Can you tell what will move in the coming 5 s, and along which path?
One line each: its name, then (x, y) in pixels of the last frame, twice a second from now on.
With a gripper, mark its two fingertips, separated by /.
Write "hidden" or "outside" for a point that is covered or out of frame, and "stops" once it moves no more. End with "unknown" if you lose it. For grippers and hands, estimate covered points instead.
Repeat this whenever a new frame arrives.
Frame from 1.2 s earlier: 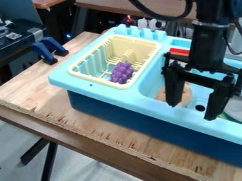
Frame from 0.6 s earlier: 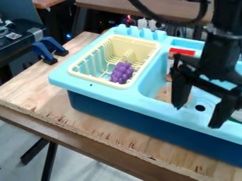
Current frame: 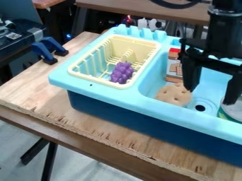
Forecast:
green and yellow corn can: (234, 117) (234, 117) (234, 117) (234, 117) (233, 116) (233, 114) (234, 112) (232, 104) (229, 95) (227, 88) (227, 88)
black robot gripper: (191, 92)/(226, 105) (200, 92)/(235, 103) (205, 100)/(238, 111) (209, 108)/(241, 120) (211, 109)/(241, 121) (215, 105)/(241, 117) (217, 103)/(241, 115) (214, 92)/(239, 103) (210, 81)/(236, 92) (208, 72)/(234, 83) (219, 67)/(238, 77)

